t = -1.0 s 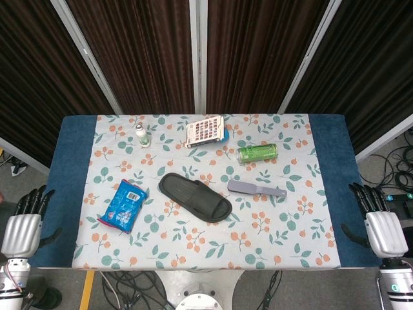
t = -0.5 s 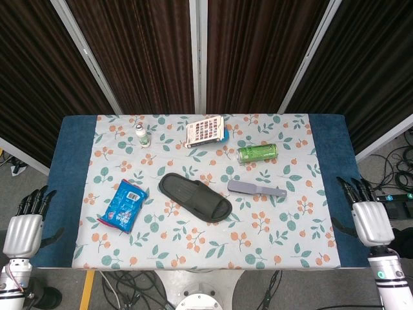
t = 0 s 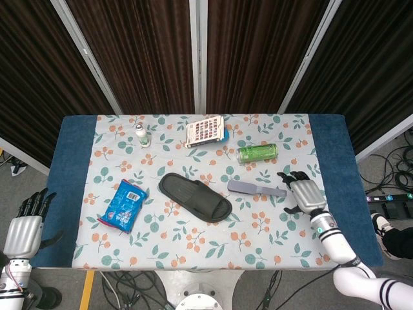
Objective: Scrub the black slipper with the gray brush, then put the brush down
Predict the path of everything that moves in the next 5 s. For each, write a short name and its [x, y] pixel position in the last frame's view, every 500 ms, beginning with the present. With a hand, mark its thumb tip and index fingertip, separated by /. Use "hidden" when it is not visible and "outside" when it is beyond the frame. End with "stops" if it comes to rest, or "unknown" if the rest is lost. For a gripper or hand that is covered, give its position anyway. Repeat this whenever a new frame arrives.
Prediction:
gray brush: [256, 189] [256, 189] [256, 189] [255, 189] [254, 188] [253, 185] [257, 178] [258, 176] [255, 178] [241, 188] [222, 190]
left robot hand: [63, 231]/[56, 192] [62, 234]/[55, 195] [61, 235]/[53, 196] [59, 235]/[50, 197] [59, 235]/[49, 196] [69, 226]/[62, 187] [112, 204]/[118, 167] [159, 197]/[180, 169] [168, 198]/[189, 173] [169, 199]/[189, 176] [171, 199]/[190, 177]
right robot hand: [285, 209]/[277, 173] [272, 207]/[266, 185] [266, 206]/[262, 187] [261, 204]/[259, 187] [259, 201]/[258, 185] [262, 195]/[260, 182] [266, 185]/[264, 174] [268, 184]/[265, 173] [264, 186]/[262, 175] [251, 194]/[248, 183] [233, 196]/[228, 185]

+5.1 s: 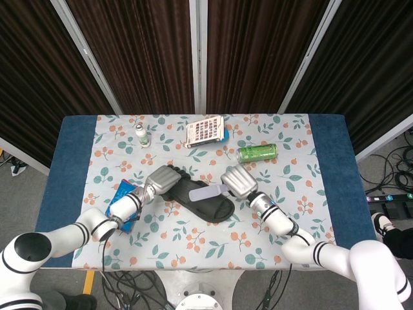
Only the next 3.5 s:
gray brush: [218, 190] [222, 196] [225, 199] [228, 202] [226, 203] [245, 196] [257, 185] [255, 188]
left robot hand: [171, 199]/[190, 178] [170, 199]/[189, 177] [170, 198]/[189, 176] [170, 198]/[190, 176] [169, 198]/[188, 176] [165, 195]/[187, 168] [149, 185]/[168, 151] [130, 177]/[139, 141]
right robot hand: [230, 196]/[223, 185] [233, 200]/[227, 190] [237, 202]/[231, 192] [239, 205]/[233, 196] [236, 205]/[230, 196] [255, 201]/[250, 191] [271, 193]/[263, 171] [275, 196]/[261, 160]

